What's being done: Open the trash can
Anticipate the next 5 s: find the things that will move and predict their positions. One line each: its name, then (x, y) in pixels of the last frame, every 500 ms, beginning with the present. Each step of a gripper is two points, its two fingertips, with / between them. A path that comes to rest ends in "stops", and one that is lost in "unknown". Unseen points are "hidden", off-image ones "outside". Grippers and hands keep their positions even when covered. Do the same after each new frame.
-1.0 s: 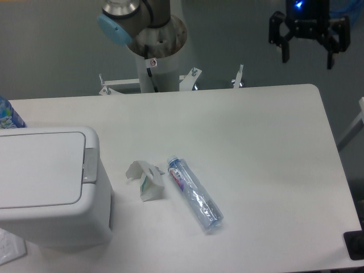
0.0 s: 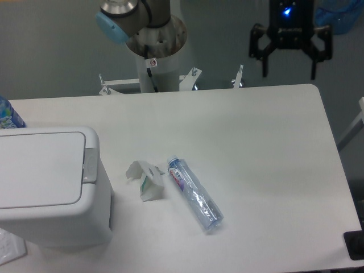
gripper: (313, 76)/(268, 76) (264, 106)/(218, 108) (207, 147)/(160, 150) (166, 172)/(119, 173) (153, 172)/(107, 176) (149, 173)/(104, 176) (148, 174)/(103, 177) (148, 175)/(103, 178) (150, 175)/(102, 178) (202, 167)/(155, 176) (250, 145)/(207, 153)

